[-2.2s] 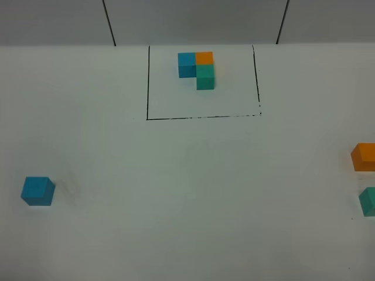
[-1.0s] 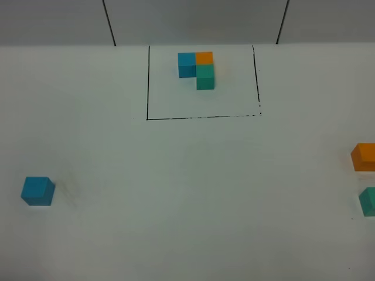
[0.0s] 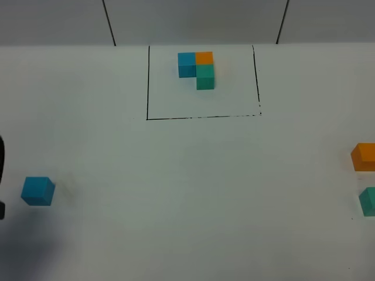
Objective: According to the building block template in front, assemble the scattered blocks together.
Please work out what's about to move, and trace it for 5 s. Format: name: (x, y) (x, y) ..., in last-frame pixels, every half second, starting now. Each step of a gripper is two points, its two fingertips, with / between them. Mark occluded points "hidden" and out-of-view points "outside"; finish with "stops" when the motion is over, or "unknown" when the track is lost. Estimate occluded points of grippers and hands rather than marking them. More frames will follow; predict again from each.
blue cube: (38, 191) (38, 191) (38, 191) (38, 191) (37, 191) (50, 177) (98, 146) (157, 134) (190, 132) (196, 137) (197, 141)
left gripper: (1, 218)/(0, 220) (29, 199)/(0, 200) (45, 200)/(0, 201) (55, 205)/(1, 206) (49, 206)/(9, 207) (56, 195)/(33, 195) (100, 166)/(87, 165) (154, 152)/(144, 148) (187, 152)/(177, 145) (193, 158)/(183, 151) (195, 161)/(185, 154)

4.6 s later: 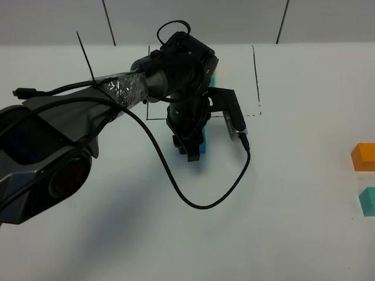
left gripper: (194, 160)/(183, 153) (196, 162)/(185, 155) (196, 164)/(186, 161) (164, 136)/(155, 130) (133, 107)/(123, 100) outside outside outside outside outside outside

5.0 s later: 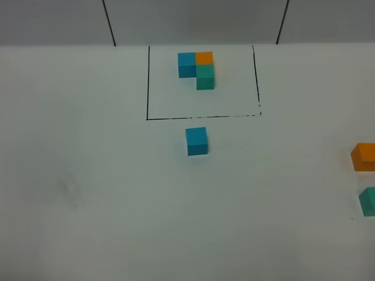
orange cube: (366, 157) (366, 157) (366, 157) (366, 157) (366, 157) (366, 157) (366, 157) (365, 157) (365, 157) (347, 150) (261, 133)
right gripper: outside outside outside outside outside outside (347, 159)/(374, 151) (350, 164)/(374, 157) (354, 169)/(374, 163) (342, 165)/(357, 155) (276, 153)/(270, 145)

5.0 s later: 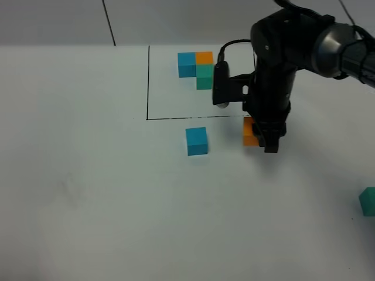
orange cube: (254, 131) (227, 130) (227, 140) (225, 141) (224, 141) (223, 140) (221, 139) (220, 139) (219, 140) stops
right gripper: (271, 152)/(262, 144) (242, 147)/(235, 141) (242, 154)/(234, 149) (240, 156)/(233, 150) (239, 156)/(232, 150) (238, 156)/(230, 150) (236, 156)/(229, 150) (235, 156)/(228, 150) (234, 157)/(227, 150) stops

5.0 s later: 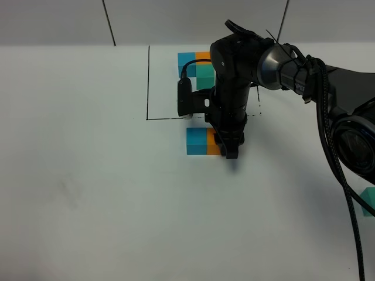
green cube: (373, 201) (373, 201) (373, 201) (373, 201) (373, 201) (373, 201) (368, 200) (350, 196) (284, 182) (230, 171) (224, 170)
right gripper: (232, 158)/(224, 151) (231, 155)/(223, 151) (260, 120)/(268, 111) (334, 149)/(355, 143) (357, 185)/(374, 182) (356, 205)/(374, 203) (353, 209)/(374, 207) (338, 207)/(362, 205) (272, 194)/(296, 194) (217, 184)/(243, 185) (212, 183)/(237, 183)

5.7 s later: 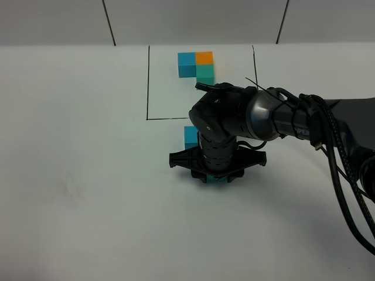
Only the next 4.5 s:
green cube: (217, 168) (216, 164) (214, 161) (216, 158) (216, 156) stops
right gripper: (204, 182)/(229, 181) (203, 179)/(227, 178) (202, 177)/(226, 176) (203, 174)/(227, 173) (203, 171)/(227, 170) (204, 170)/(228, 170) (204, 170)/(228, 170) (194, 173)/(236, 169) (223, 147)/(277, 141) (325, 125)/(374, 122)

